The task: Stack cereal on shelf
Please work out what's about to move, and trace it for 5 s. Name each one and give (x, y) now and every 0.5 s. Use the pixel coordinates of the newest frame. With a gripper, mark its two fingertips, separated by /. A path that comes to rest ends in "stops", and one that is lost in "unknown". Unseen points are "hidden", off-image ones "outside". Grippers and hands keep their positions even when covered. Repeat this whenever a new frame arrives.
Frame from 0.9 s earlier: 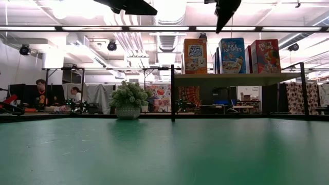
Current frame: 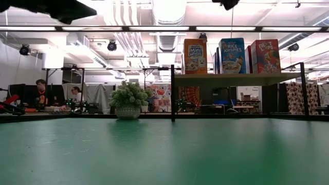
robot's left gripper: (98, 12)/(98, 12) (85, 12)/(85, 12) (80, 19)/(80, 19) (78, 25)/(78, 25) (79, 29)/(79, 29) stops
robot's right gripper: outside/(213, 0) (222, 17)/(222, 17) (241, 15)/(241, 15) (257, 10)/(257, 10) (264, 13)/(264, 13) (260, 50)/(260, 50) (260, 56)/(260, 56) stops

